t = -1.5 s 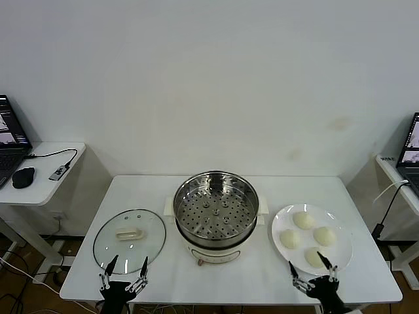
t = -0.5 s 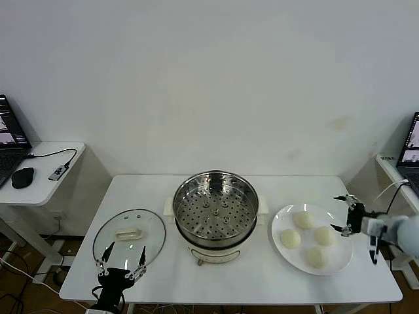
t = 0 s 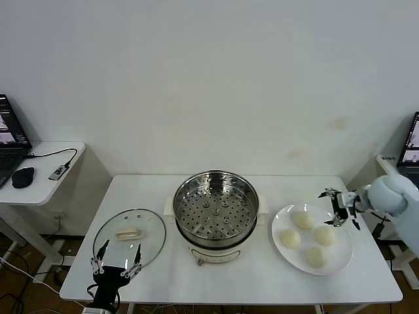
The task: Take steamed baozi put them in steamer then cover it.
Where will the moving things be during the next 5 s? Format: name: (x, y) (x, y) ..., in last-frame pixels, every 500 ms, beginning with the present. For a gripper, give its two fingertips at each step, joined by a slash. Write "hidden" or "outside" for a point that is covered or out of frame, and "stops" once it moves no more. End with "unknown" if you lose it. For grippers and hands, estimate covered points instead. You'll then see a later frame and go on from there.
white baozi: (303, 220) (303, 220) (303, 220) (303, 219) (297, 212) (283, 194) (269, 177) (242, 169) (212, 184) (209, 189) (208, 191)
robot's left gripper: (110, 240)/(141, 244) (107, 238)/(138, 242) (106, 238)/(137, 242) (107, 238)/(138, 242) (104, 237)/(136, 241) (104, 236)/(135, 241) (104, 233)/(136, 238) (99, 230)/(131, 234) (96, 228)/(128, 231) stops
robot's right gripper: (319, 201)/(324, 224) (310, 211)/(316, 233) (306, 208)/(311, 230) (304, 210)/(308, 230) (306, 212)/(308, 227) (310, 203)/(313, 217) (283, 166)/(287, 181) (226, 165)/(234, 179) (205, 183)/(218, 192) (203, 188)/(218, 194) (205, 177)/(226, 188)

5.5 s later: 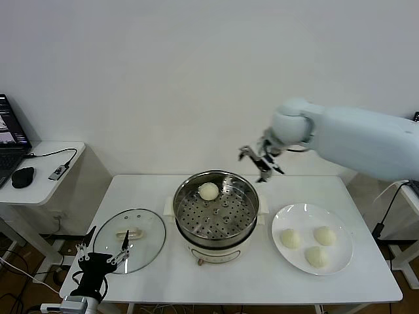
white baozi: (290, 238) (290, 238) (290, 238) (290, 238) (290, 238) (291, 237) (295, 222) (279, 186) (219, 186) (194, 208) (190, 212)
robot's right gripper: (253, 164)/(266, 186) (298, 193)/(308, 218) (303, 217)/(312, 242) (296, 226)/(303, 249) (289, 227)/(296, 250) (289, 231)/(294, 247) (298, 217)/(303, 233) (272, 176)/(275, 194) (217, 181)/(220, 199) (196, 201)/(198, 219) (192, 201)/(194, 223)

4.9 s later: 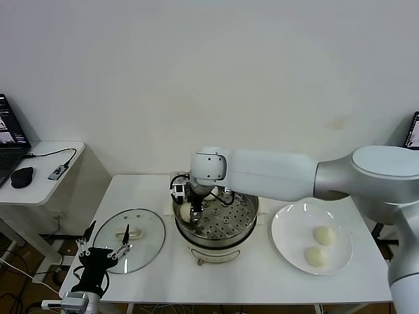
white baozi: (317, 256) (317, 256) (317, 256) (317, 256) (317, 256) (317, 256) (317, 254) (318, 238) (306, 196) (254, 188) (222, 206)
robot's left gripper: (96, 220)/(129, 224) (99, 219)/(132, 223) (105, 218)/(138, 224) (108, 223)/(141, 228) (106, 225)/(138, 230) (104, 224)/(136, 230) (104, 225)/(136, 230) (104, 224)/(136, 229) (105, 221)/(137, 227) (100, 222)/(132, 227) (93, 222)/(126, 225)
robot's right gripper: (191, 203)/(193, 223) (207, 188)/(212, 211) (271, 190)/(281, 215) (317, 224)/(329, 251) (324, 243)/(334, 269) (317, 244)/(325, 270) (316, 248)/(322, 267) (317, 235)/(322, 253) (306, 185)/(309, 204) (248, 178)/(256, 196) (213, 202)/(227, 216)

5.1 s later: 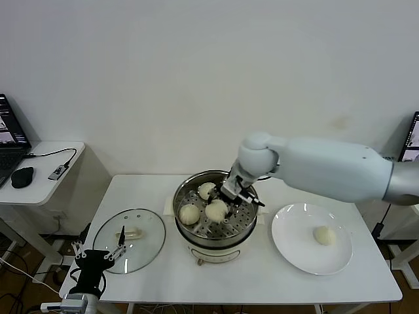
white baozi: (217, 211) (219, 222) (218, 224) stops
white baozi: (325, 235) (325, 235) (325, 235) (325, 235) (325, 235) (325, 235) (325, 235) (325, 235) (325, 234) (329, 220) (299, 181)
robot's right gripper: (210, 206)/(226, 219) (210, 220)/(229, 228) (209, 217)/(234, 227) (250, 181)/(269, 202) (314, 193)/(324, 218) (335, 214)/(342, 238) (333, 223)/(338, 247) (328, 227)/(333, 249) (328, 229)/(331, 245) (331, 215)/(333, 230) (302, 175)/(304, 192)

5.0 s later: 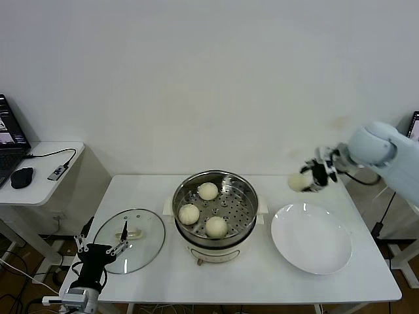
white baozi: (299, 181) (246, 183) (230, 199) (232, 204) stops
robot's left gripper: (94, 216)/(127, 220) (92, 218)/(125, 222) (90, 219)/(124, 222) (90, 219)/(124, 223) (93, 219)/(126, 223) (91, 221)/(124, 223) (88, 222)/(121, 223) (90, 230)/(117, 242) (115, 232)/(124, 248) (121, 220)/(126, 236) (124, 211)/(128, 227)
robot's right gripper: (302, 175)/(304, 192) (251, 175)/(253, 192) (235, 191)/(237, 207) (234, 192)/(236, 213) (241, 176)/(240, 200) (249, 160)/(236, 183) (287, 166)/(263, 181) (358, 193)/(326, 195) (402, 224)/(366, 218) (408, 235)/(371, 227) (404, 238)/(368, 231)

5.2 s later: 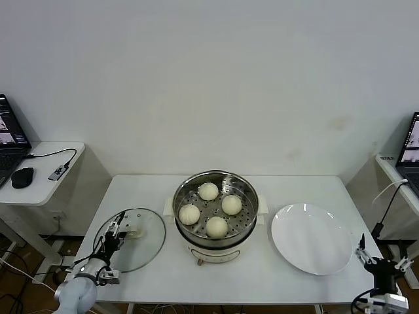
glass lid with cream handle: (130, 240) (129, 238) (118, 227) (107, 216) (124, 202) (168, 197) (197, 199) (214, 202) (217, 205) stops
robot's left gripper: (124, 210)/(128, 225) (125, 213)/(127, 219) (124, 215)/(124, 217) (104, 200)/(105, 201) (109, 172)/(110, 174) (163, 166)/(164, 168) (194, 169)/(194, 171) (211, 171)/(212, 173) (217, 175)/(217, 177) (215, 176)/(216, 178) (216, 175)/(217, 183)
robot's right gripper: (401, 240)/(366, 232) (398, 240)/(363, 233) (397, 240)/(362, 234) (398, 237)/(362, 232) (382, 239)/(347, 236) (359, 237)/(328, 236) (343, 233)/(313, 234) (338, 235)/(309, 236) stops

